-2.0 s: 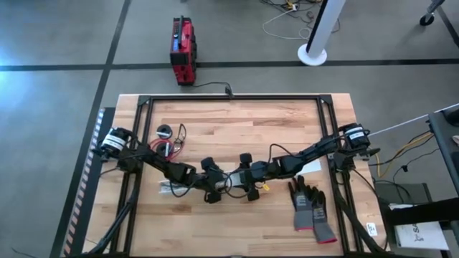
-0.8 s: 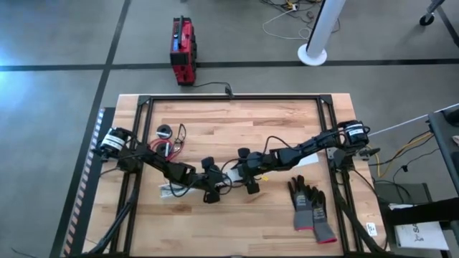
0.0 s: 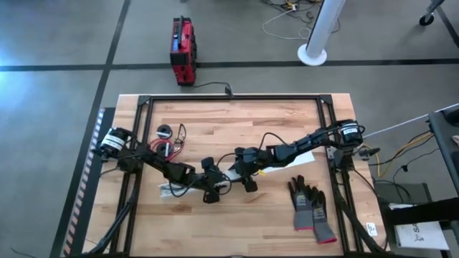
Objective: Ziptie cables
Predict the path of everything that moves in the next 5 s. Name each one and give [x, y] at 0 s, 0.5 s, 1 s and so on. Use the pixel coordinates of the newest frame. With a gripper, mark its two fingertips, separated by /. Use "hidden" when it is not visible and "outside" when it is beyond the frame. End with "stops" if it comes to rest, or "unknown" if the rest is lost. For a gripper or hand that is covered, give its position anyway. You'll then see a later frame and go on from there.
bag of white zip ties: [237, 174] [237, 174] [233, 175] [228, 173] stops
left gripper: [225, 182]/[225, 185] [224, 182]/[224, 185] [224, 182]/[224, 185] [219, 178]/[218, 182] [209, 175]/[206, 186] [208, 175]/[205, 188] [210, 176]/[207, 188] stops
right gripper: [230, 173]/[232, 178] [229, 173]/[231, 178] [223, 176]/[224, 180] [220, 173]/[222, 178] stops

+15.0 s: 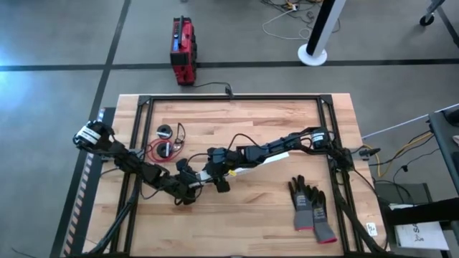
left gripper: [199, 183]/[198, 186] [200, 183]/[199, 186] [202, 182]/[200, 185] [203, 179]/[202, 182] [196, 179]/[194, 182] [193, 182]/[192, 185] [195, 184]/[194, 186] [188, 184]/[187, 187] [177, 185]/[175, 187] [179, 186]/[177, 189] [181, 188]/[180, 191]

